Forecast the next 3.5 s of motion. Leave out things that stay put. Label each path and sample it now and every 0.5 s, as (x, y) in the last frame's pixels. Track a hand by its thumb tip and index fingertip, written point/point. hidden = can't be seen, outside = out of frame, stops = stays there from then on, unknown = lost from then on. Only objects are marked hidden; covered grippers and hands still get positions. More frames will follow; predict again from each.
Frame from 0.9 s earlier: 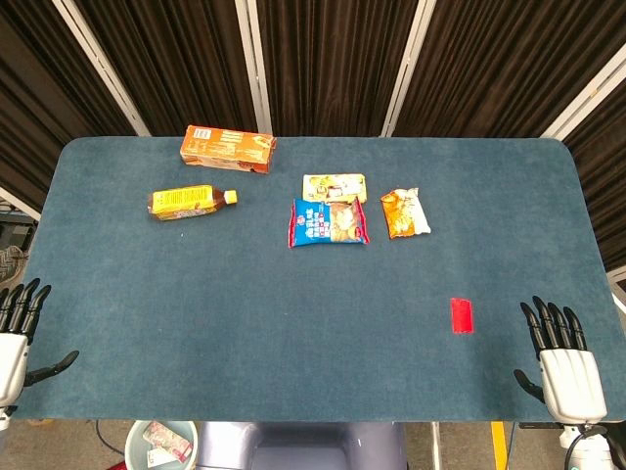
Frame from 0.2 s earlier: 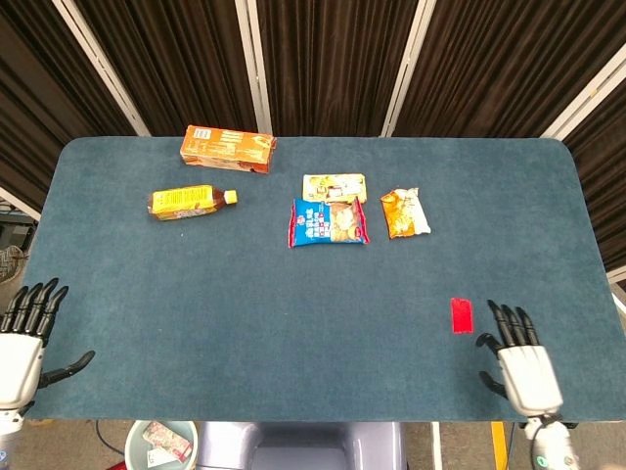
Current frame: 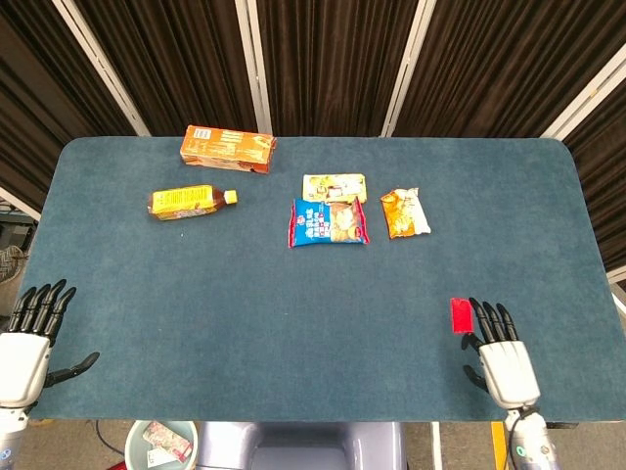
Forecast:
red tape strip: (462, 315) (462, 315) (462, 315) (462, 315) (462, 315) (461, 314) (461, 305) (453, 273)
left robot hand: (98, 353)/(75, 288) (100, 351)/(79, 285) (105, 346)/(85, 281) (107, 343)/(87, 279) (105, 341)/(88, 277) stops
right robot hand: (465, 366)/(463, 348) (448, 350)/(444, 338) (458, 336)/(453, 322) (459, 333)/(452, 321) (459, 330)/(454, 323) (456, 325)/(454, 319) (457, 304)/(455, 297) (449, 267)/(445, 259)

